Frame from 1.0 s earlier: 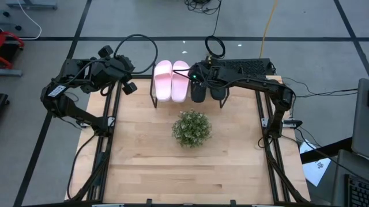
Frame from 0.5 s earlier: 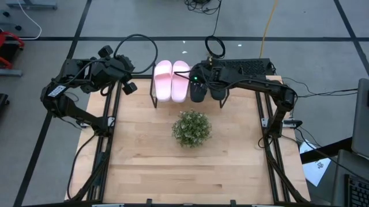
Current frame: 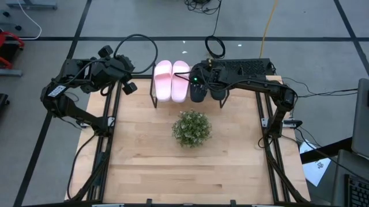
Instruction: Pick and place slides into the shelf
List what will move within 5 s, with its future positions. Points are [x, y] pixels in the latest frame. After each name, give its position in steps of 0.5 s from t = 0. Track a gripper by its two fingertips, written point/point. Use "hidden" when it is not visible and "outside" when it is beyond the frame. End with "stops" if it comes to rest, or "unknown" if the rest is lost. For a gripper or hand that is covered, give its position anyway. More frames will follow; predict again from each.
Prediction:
robot's left gripper: [131, 62]/[135, 68] [131, 62]/[135, 68] [131, 62]/[135, 68] [131, 62]/[135, 68] [131, 62]/[135, 68] [131, 62]/[135, 68] [131, 62]/[135, 68] [123, 62]/[127, 68] [99, 79]/[101, 84] [111, 102]/[111, 107] [126, 113]/[125, 118]
robot's right gripper: [199, 77]/[202, 70] [199, 77]/[202, 70] [200, 75]/[203, 68] [199, 75]/[202, 68] [199, 75]/[202, 68] [200, 77]/[203, 69] [200, 81]/[202, 73] [213, 80]/[217, 73] [242, 83]/[243, 83] [250, 92]/[250, 92] [248, 122]/[248, 122]

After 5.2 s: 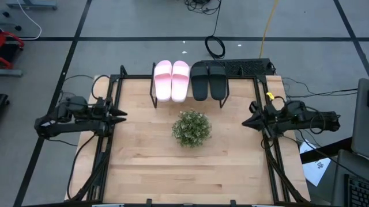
robot's left gripper: [128, 115]/[127, 120] [132, 117]/[131, 122] [142, 120]/[141, 125] [144, 122]/[143, 127] [144, 124]/[143, 129] stops
robot's right gripper: [243, 124]/[243, 124] [240, 118]/[240, 117] [240, 121]/[239, 121] [237, 123]/[237, 123] [236, 129]/[235, 128] [233, 128]/[233, 128] stops

